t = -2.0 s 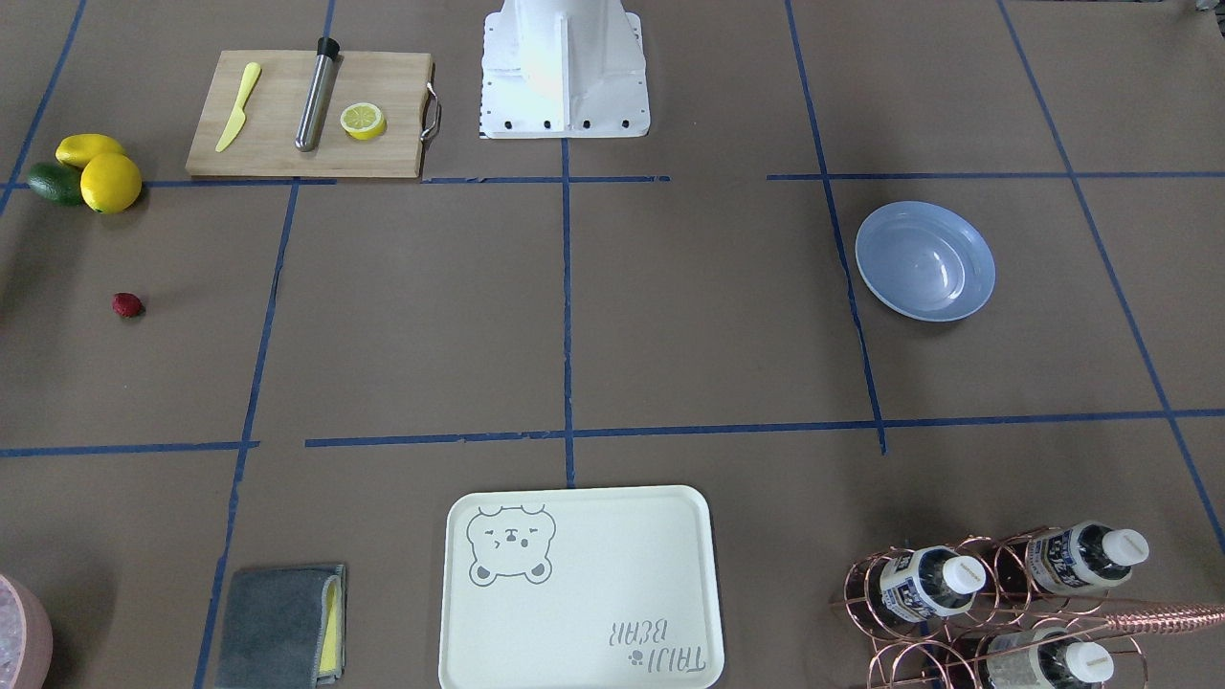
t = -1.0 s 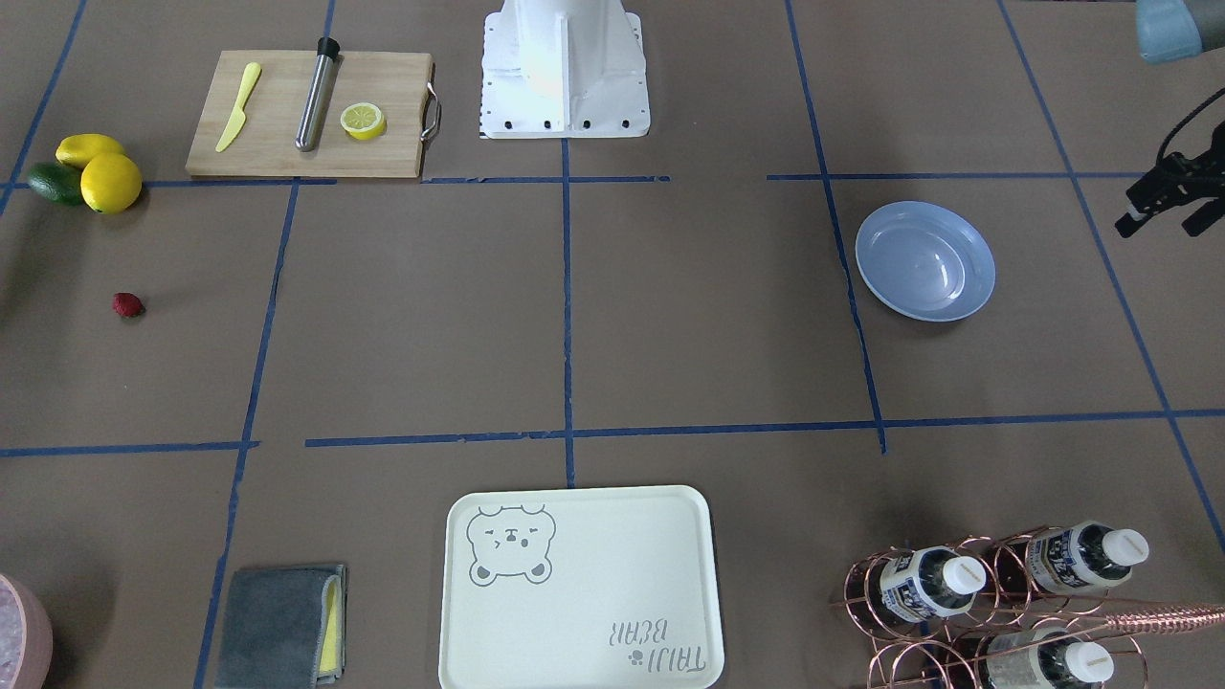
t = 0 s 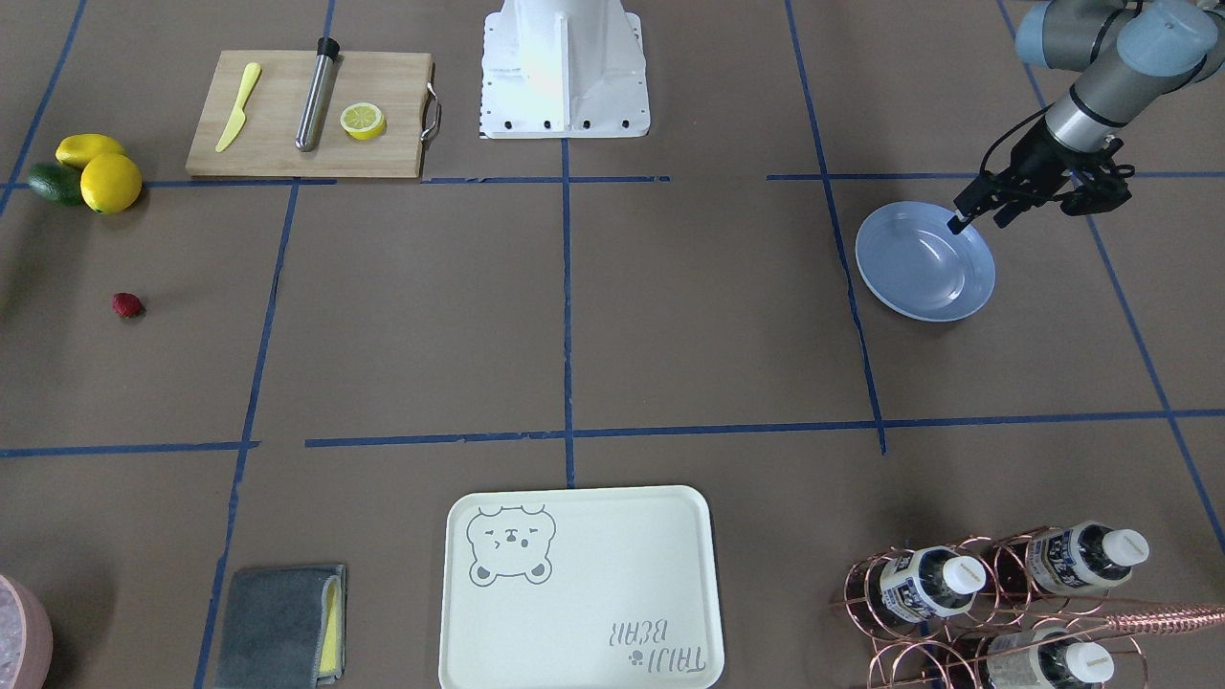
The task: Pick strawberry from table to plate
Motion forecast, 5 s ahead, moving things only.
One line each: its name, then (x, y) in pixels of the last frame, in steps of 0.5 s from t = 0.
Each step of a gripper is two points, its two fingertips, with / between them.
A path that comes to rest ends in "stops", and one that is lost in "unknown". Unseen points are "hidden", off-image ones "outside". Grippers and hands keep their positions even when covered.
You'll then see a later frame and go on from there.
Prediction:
light blue plate: (925, 262) (921, 254) (917, 246) (909, 242) (868, 268) (713, 295) (635, 295) (597, 289) (565, 283) stops
robot's left gripper: (1000, 224)/(955, 229) (1000, 240)/(960, 247) (983, 249)/(971, 252) (975, 223)/(973, 224) (960, 233)/(958, 233) (785, 270)/(783, 270) (661, 253)/(659, 254) (632, 246)/(629, 248) (666, 250)/(633, 264) (723, 251)/(670, 273) (730, 253)/(675, 275)
robot's right gripper: outside outside outside outside outside (22, 305)/outside (95, 305)/(24, 309) (122, 301)/(50, 306) (145, 306)/(72, 309) (179, 300)/(108, 303) (163, 302)/(93, 306)

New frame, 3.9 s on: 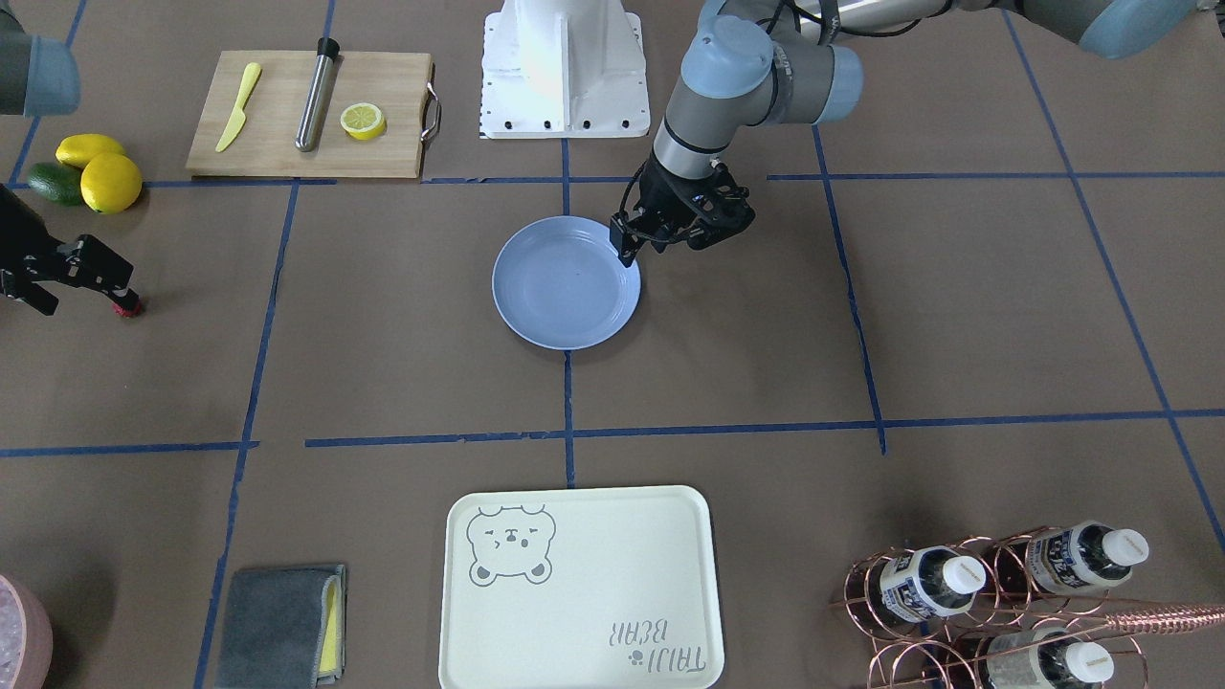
small red strawberry: (126, 304) (126, 304) (126, 304) (126, 304) (126, 304) (126, 304) (126, 304) (185, 306) (306, 300) (459, 283) (527, 278)
robot's left gripper: (654, 249)/(630, 259) (718, 251)/(665, 273) (730, 253)/(675, 275) (731, 253)/(676, 275) (733, 255)/(678, 278) (734, 257)/(679, 279) (742, 262)/(687, 285) (803, 291)/(742, 313) (885, 314)/(817, 331) (975, 305)/(900, 314) (1052, 303)/(973, 307)
robot's right gripper: (136, 306)/(63, 310) (179, 302)/(108, 305) (164, 299)/(94, 303) (165, 307)/(98, 313) (163, 308)/(101, 314) (156, 311)/(112, 315) (145, 312)/(122, 314) (180, 313)/(156, 315) (346, 297)/(320, 299) (488, 278)/(464, 278) (561, 293)/(539, 293)

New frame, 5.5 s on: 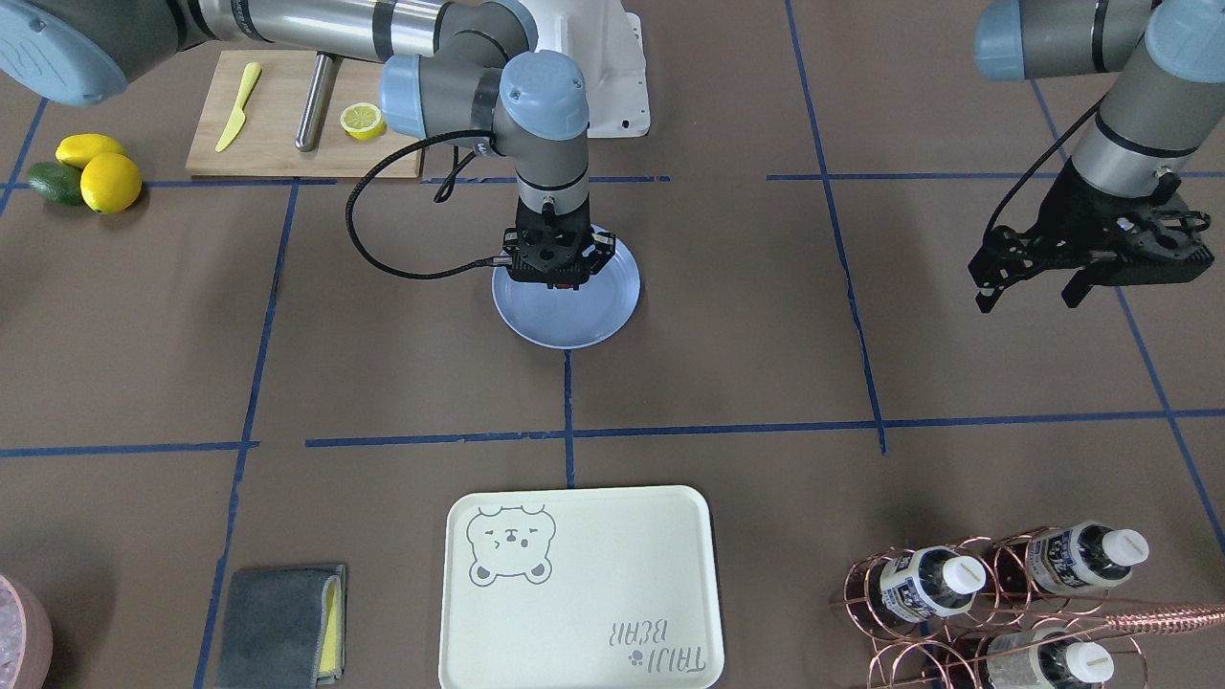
robot's left gripper: (1064, 303)/(984, 307) (1069, 304)/(988, 308) (1071, 305)/(991, 309) (1090, 307)/(1008, 310) outside/(1132, 296) outside outside outside stops
robot's right gripper: (576, 288)/(555, 287) (573, 292)/(552, 291) (592, 290)/(545, 288) (587, 271)/(518, 269) (443, 242)/(361, 243) (170, 264)/(73, 279) outside outside outside outside outside

